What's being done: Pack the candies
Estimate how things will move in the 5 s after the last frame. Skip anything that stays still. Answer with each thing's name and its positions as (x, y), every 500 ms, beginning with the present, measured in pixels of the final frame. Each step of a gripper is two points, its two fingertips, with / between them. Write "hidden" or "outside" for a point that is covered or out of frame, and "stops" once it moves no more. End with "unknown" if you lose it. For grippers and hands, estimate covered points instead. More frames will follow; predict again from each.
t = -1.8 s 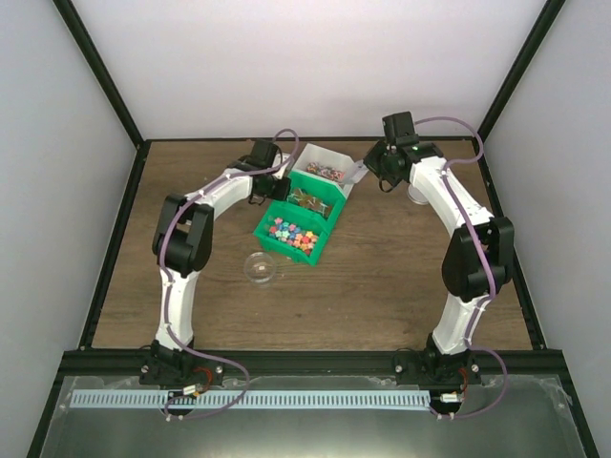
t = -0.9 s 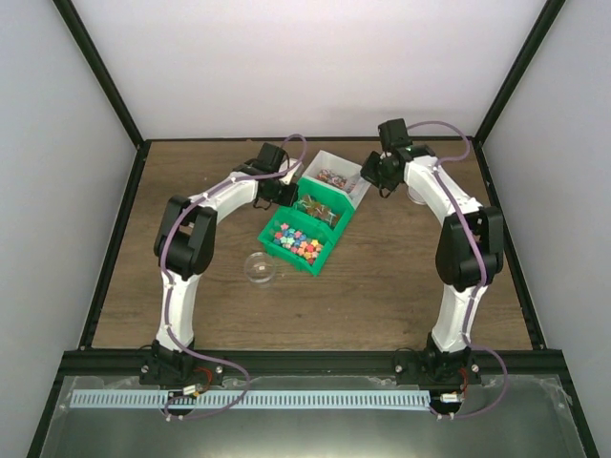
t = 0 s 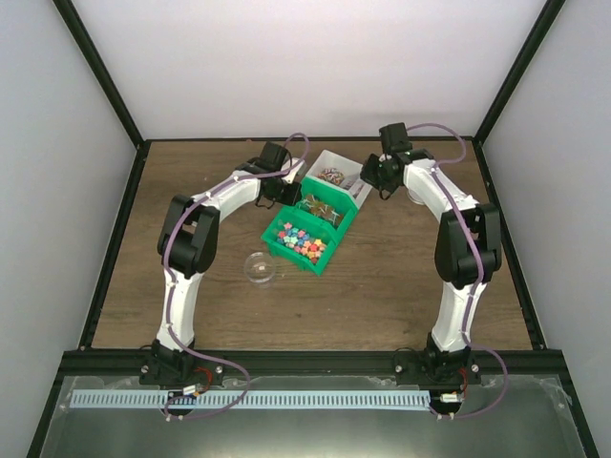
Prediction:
robot's right gripper: (365, 179)/(367, 180) (355, 174)/(357, 176) (360, 173)/(362, 174) (376, 179)/(378, 180) (357, 182)/(359, 184) (354, 184)/(355, 186) (358, 188)/(358, 189) (362, 190)/(363, 192) (368, 186)/(369, 187) (372, 191)/(373, 192) (371, 185)/(372, 186)

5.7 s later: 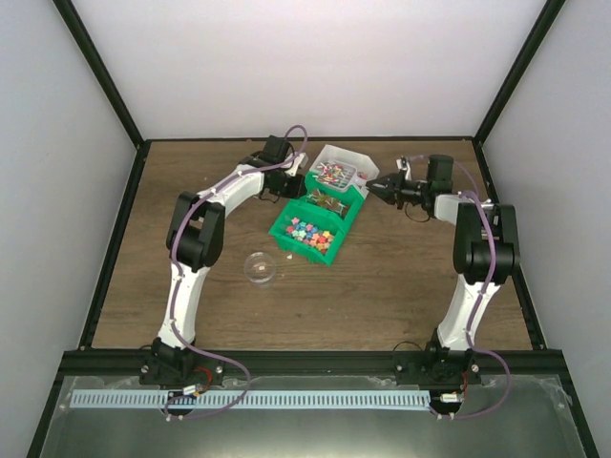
white slotted scoop: (343, 176) (341, 186) (335, 198) (314, 217) (293, 235) (286, 245) (285, 246) (285, 246) (287, 248) stops
clear round jar: (260, 268) (260, 268) (260, 268) (260, 268) (260, 268) (260, 268) (260, 268) (265, 267) (269, 267) (270, 269) (274, 270)
robot's left gripper: (301, 192)/(303, 193) (297, 190)/(304, 191) (287, 189)/(305, 192) (272, 186)/(298, 187) (246, 191)/(271, 187) (245, 197)/(270, 192) stops
robot's right gripper: (368, 185)/(368, 186) (369, 189)/(370, 190) (361, 206)/(362, 207) (332, 233)/(333, 234) (314, 241)/(314, 241) (311, 248)/(312, 248) stops

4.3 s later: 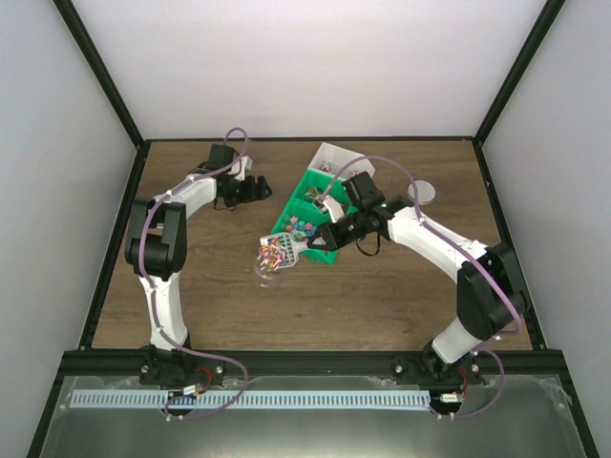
white slotted scoop: (287, 249) (287, 251) (289, 254) (293, 255) (295, 257) (297, 254) (301, 257) (303, 253) (308, 252) stops
clear round jar: (269, 268) (273, 270) (275, 271) (280, 273) (282, 273) (283, 273) (290, 273) stops
robot's right gripper: (308, 246)/(310, 245) (308, 247)/(309, 246) (311, 250)/(312, 250) (315, 252)/(316, 251) (316, 253)/(318, 252) (318, 251)/(319, 250) (322, 254)/(324, 253) (324, 249)/(326, 248) (331, 250)/(333, 249) (333, 244)/(335, 243) (326, 251)/(328, 249)

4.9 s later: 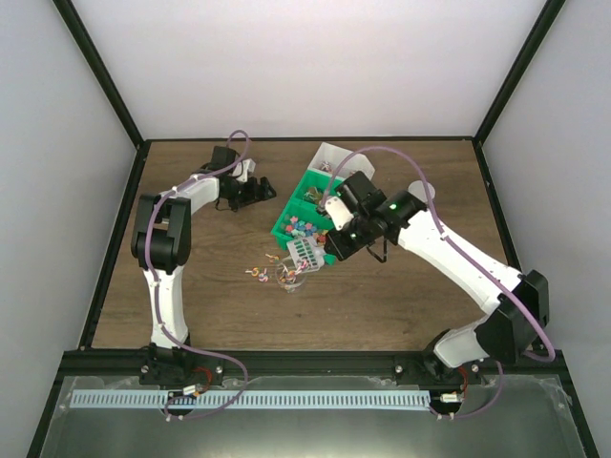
green and white candy bins: (324, 202) (324, 202) (324, 202) (322, 202) (317, 201) (315, 201) (314, 201) (313, 201) (311, 200) stops
white slotted scoop: (310, 253) (313, 247) (319, 235) (347, 190) (355, 190) (340, 185) (333, 191) (332, 194) (335, 198) (331, 198) (324, 192)
robot's left gripper: (251, 201)/(274, 193) (252, 201)/(274, 193) (251, 201)/(274, 194) (265, 190)/(291, 189) (269, 199)/(298, 205) (265, 199)/(294, 206) (261, 211)/(286, 217) (269, 217)/(280, 219) (273, 219)/(276, 219) stops
robot's right gripper: (327, 250)/(329, 248) (323, 246)/(326, 244) (324, 240)/(327, 238) (363, 180)/(366, 180) (359, 184)/(362, 184) (348, 177)/(350, 178) (346, 186)/(348, 187) (344, 190)/(346, 190) (346, 192)/(348, 193) (343, 192)/(346, 193) (331, 191)/(333, 192)

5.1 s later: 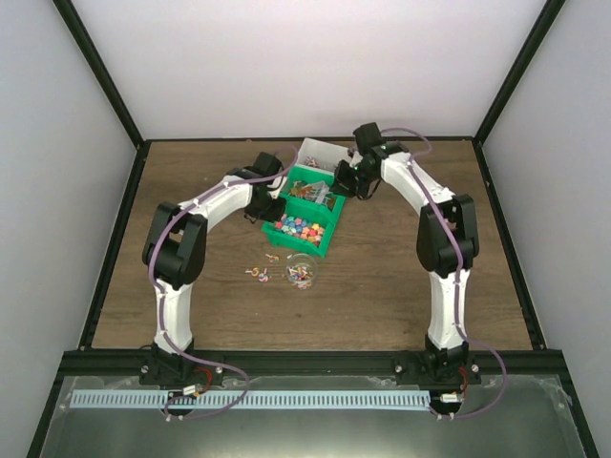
white slotted scoop: (322, 191) (331, 194) (336, 194) (326, 192) (329, 195) (334, 197) (336, 195) (339, 193) (344, 194) (354, 188) (344, 199)
robot's right gripper: (330, 191)/(332, 193) (338, 189)/(340, 190) (357, 194)/(359, 195) (335, 192)/(338, 194) (339, 197)/(340, 198) (345, 198)/(346, 199) (352, 196)/(354, 197) (360, 193)/(361, 195) (365, 197)/(367, 198) (376, 193)/(377, 194) (371, 208)/(371, 210)

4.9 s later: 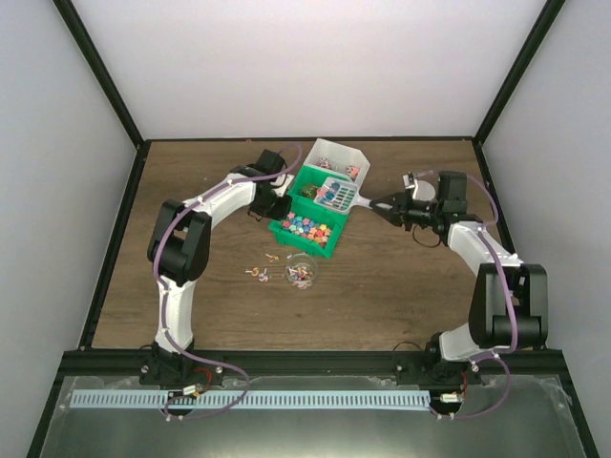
white slotted scoop: (345, 198) (342, 210) (332, 236) (330, 253) (331, 257) (329, 256) (329, 254) (327, 252) (328, 247) (330, 215) (333, 229)
robot's right gripper: (371, 204)/(372, 206) (370, 218)/(371, 219) (359, 242)/(360, 243) (357, 255)/(358, 255) (355, 263)/(357, 263) (353, 256)/(355, 256) (349, 256)/(351, 255) (349, 250)/(351, 250) (347, 248)/(349, 248) (345, 211)/(348, 211) (347, 225)/(349, 226)

